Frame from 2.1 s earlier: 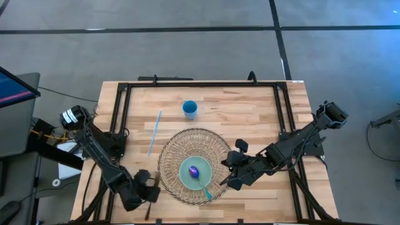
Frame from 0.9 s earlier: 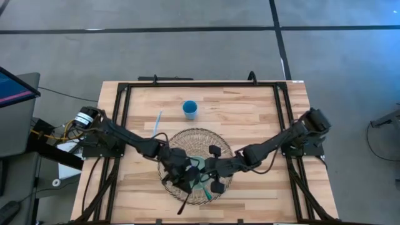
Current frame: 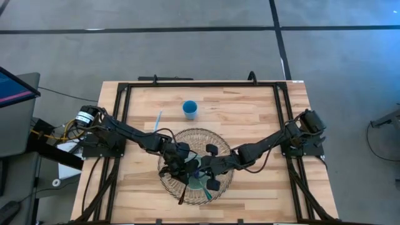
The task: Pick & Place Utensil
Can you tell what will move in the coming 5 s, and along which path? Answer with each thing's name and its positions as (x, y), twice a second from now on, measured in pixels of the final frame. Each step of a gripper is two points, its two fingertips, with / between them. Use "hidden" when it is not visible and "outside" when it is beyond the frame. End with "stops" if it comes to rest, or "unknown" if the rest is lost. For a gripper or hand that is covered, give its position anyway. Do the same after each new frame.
fork with dark handle: (186, 184) (187, 186) (188, 188) (190, 187) (194, 184) (193, 191) stops
iridescent spoon with teal handle: (200, 182) (195, 186) (191, 188) (192, 188) (197, 184) (196, 191) stops
robot's left gripper: (186, 184)/(187, 184) (185, 191)/(186, 191) (187, 189)/(188, 189) (187, 191)/(188, 191) (189, 184)/(190, 185) (189, 180)/(189, 181) (190, 179)/(190, 180) (180, 153)/(180, 155) (180, 125)/(180, 127) (189, 113)/(190, 118) (190, 109)/(191, 115)
robot's right gripper: (197, 171)/(197, 170) (194, 171)/(194, 171) (195, 173)/(195, 173) (195, 175)/(195, 175) (197, 174)/(197, 174) (196, 175)/(196, 175) (196, 174)/(196, 174) (201, 166)/(201, 164) (206, 150)/(206, 147) (213, 138)/(213, 136) (227, 132)/(227, 130)

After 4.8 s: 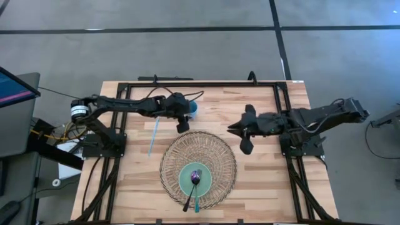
blue cup: (190, 109) (190, 109) (188, 112) (189, 120) (181, 144) stops
robot's left gripper: (190, 112)/(191, 117) (191, 112)/(192, 116) (190, 114)/(191, 116) (192, 125)/(192, 125) (181, 151)/(181, 151) (182, 150)/(182, 152) (183, 145)/(183, 150) (168, 123)/(170, 127) (165, 112)/(168, 115) (153, 117)/(156, 119) (156, 122)/(159, 124)
robot's right gripper: (227, 130)/(227, 127) (227, 136)/(227, 134) stops

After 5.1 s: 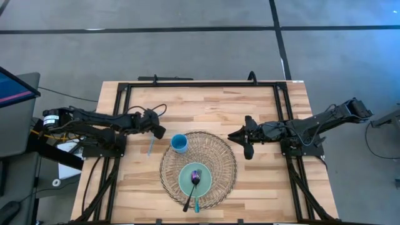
light blue straw: (154, 133) (152, 132) (151, 130) (158, 130) (166, 131) (178, 137) (188, 141) stops
robot's left gripper: (155, 122)/(158, 124) (154, 123)/(156, 124) (158, 121)/(158, 121) (169, 114)/(169, 114) (164, 129)/(164, 129) (182, 140)/(182, 140) (192, 140)/(192, 140) (194, 134)/(194, 136) (194, 133)/(195, 137) (183, 128)/(183, 133) (161, 126)/(161, 131)

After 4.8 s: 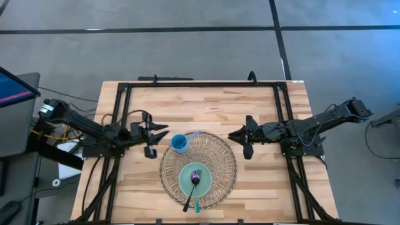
robot's left gripper: (169, 126)/(170, 131) (158, 135)/(158, 140) (158, 133)/(157, 138) (153, 128)/(153, 133) (156, 129)/(156, 133) stops
robot's right gripper: (228, 137)/(228, 135) (228, 138)/(228, 136) (236, 141)/(236, 139) (252, 140)/(251, 138) (258, 153)/(257, 151) stops

